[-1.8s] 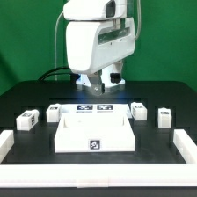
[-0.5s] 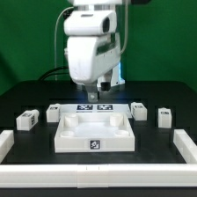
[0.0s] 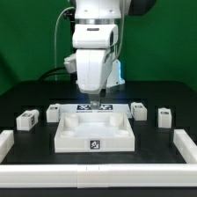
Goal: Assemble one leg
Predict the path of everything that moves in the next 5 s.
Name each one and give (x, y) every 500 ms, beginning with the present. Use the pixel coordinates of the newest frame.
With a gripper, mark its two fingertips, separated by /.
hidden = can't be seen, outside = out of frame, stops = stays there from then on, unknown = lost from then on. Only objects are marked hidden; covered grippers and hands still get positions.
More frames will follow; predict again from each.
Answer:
white square tabletop: (95, 132) (95, 132) (95, 132) (95, 132) (94, 132) (93, 131) (91, 131) (108, 135) (132, 142) (142, 146) (143, 148)
gripper: (96, 107)/(100, 98) (86, 110)/(90, 100) (82, 118)/(85, 107) (84, 123)/(87, 111) (85, 124)/(87, 113) (86, 120)/(86, 118) (86, 119)/(86, 118) (98, 122)/(98, 121) (121, 129)/(121, 127) (125, 131)/(124, 130) (127, 136)/(126, 135)

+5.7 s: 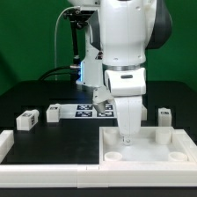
gripper: (127, 141)/(125, 131) (128, 143)/(125, 129) (125, 128)/(126, 117) (123, 121)/(128, 111) (118, 118)/(138, 111) (133, 112)/(160, 109) (150, 112)/(177, 110) (147, 110)/(174, 109) (150, 108)/(177, 107) (150, 114)/(176, 113) (154, 115)/(177, 114)

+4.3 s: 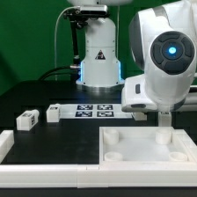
white table leg with tags: (165, 118) (165, 118) (165, 117) (166, 117) (166, 98) (171, 94) (171, 90) (172, 86) (174, 89) (176, 102) (177, 109)
gripper: (150, 113)/(176, 112) (151, 115)/(177, 114) (160, 115)/(172, 114) (160, 115)/(172, 114) (159, 98)/(171, 97) (165, 92)/(177, 91) (165, 91)/(178, 90) (167, 85)/(180, 83) (167, 88)/(180, 86) (168, 102)/(182, 100) (164, 112)/(178, 110)

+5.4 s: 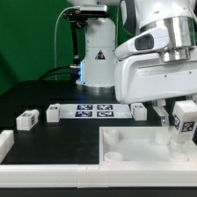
white square tabletop: (144, 150) (144, 150) (143, 149) (142, 149) (141, 150) stops
white table leg with tags: (183, 123) (182, 128) (181, 132) (180, 136) (176, 137) (172, 137) (172, 137) (172, 137) (173, 138) (174, 137) (176, 137)
gripper: (172, 124)/(187, 122) (171, 125)/(186, 123) (170, 131)/(185, 129) (169, 138)/(184, 136) (164, 139)/(182, 137) (156, 140)/(190, 136) (156, 141)/(190, 136) (160, 134)/(193, 127) (161, 138)/(194, 127) (165, 139)/(187, 132) (168, 138)/(184, 133)

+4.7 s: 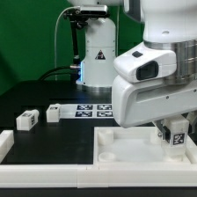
white square tabletop: (139, 150) (140, 150) (144, 150) stops
white table leg with tags: (175, 137) (177, 137) (178, 137) (178, 137) (180, 137) (181, 137) (181, 137) (180, 137) (179, 137) stops
gripper: (168, 138)/(184, 133) (169, 137)/(186, 134) (171, 134)/(189, 136) (172, 132)/(183, 139) (174, 129)/(188, 141) (167, 129)/outside (161, 133)/outside (167, 135)/(192, 132) (170, 134)/(188, 133) (169, 131)/(185, 136) (175, 129)/(182, 137)

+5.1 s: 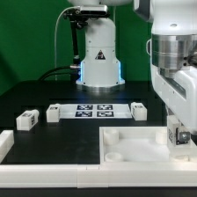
gripper: (176, 129)/(182, 137) (174, 127)/(186, 140) (164, 128)/outside (158, 132)/outside (160, 134)/(194, 133) (168, 134)/(186, 134) (172, 133)/(189, 137) (180, 131)/(190, 138) (172, 129)/outside (165, 132)/outside (161, 137)/outside

